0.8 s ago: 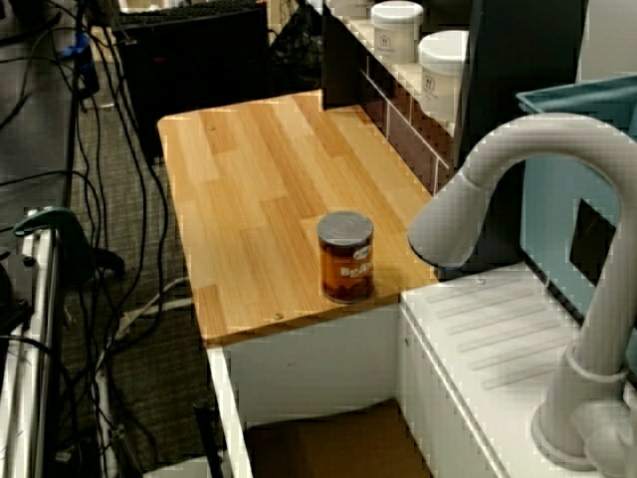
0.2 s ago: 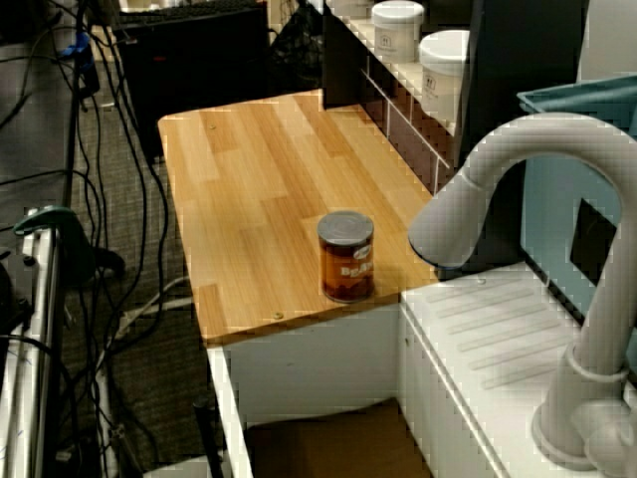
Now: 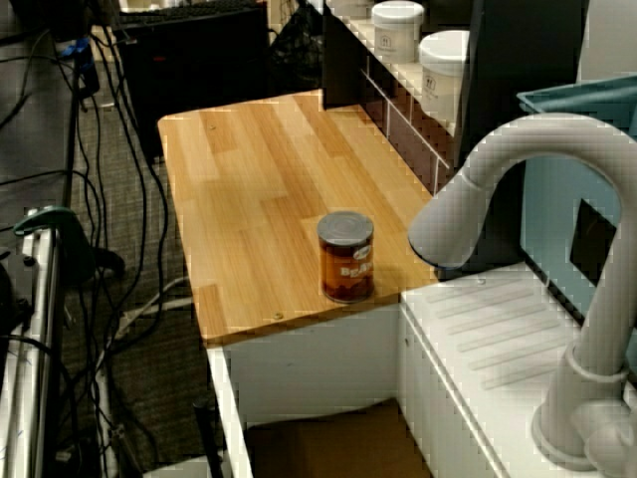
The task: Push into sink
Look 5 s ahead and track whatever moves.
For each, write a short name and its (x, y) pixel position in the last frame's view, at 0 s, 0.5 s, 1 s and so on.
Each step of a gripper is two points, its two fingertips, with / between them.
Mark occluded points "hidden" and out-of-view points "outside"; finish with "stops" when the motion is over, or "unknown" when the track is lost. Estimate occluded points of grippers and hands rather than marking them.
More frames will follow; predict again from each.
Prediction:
black robot gripper: outside outside (225, 43)/(199, 23) (240, 61)/(213, 40) (259, 90)/(231, 67) (283, 136)/(256, 111) (293, 162)/(266, 133) (300, 182)/(273, 151) (311, 196)/(284, 164) (328, 201)/(301, 170) (339, 227)/(311, 196)

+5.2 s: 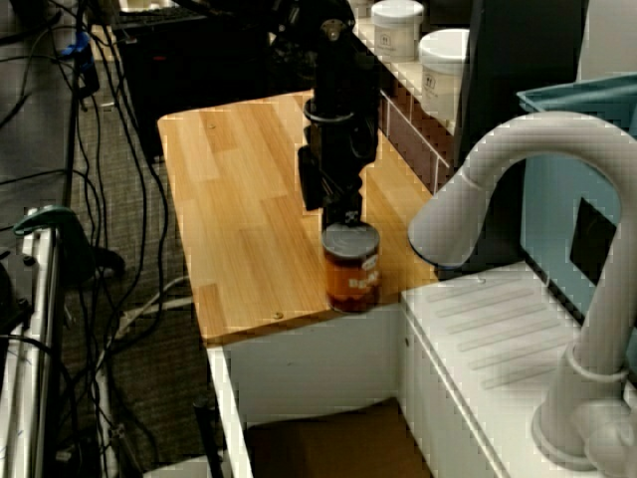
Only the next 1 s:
orange can of beans: (351, 267) (362, 350) (369, 429)
black robot gripper: (342, 239)/(315, 208) (329, 264)/(305, 229) (317, 276)/(295, 240)

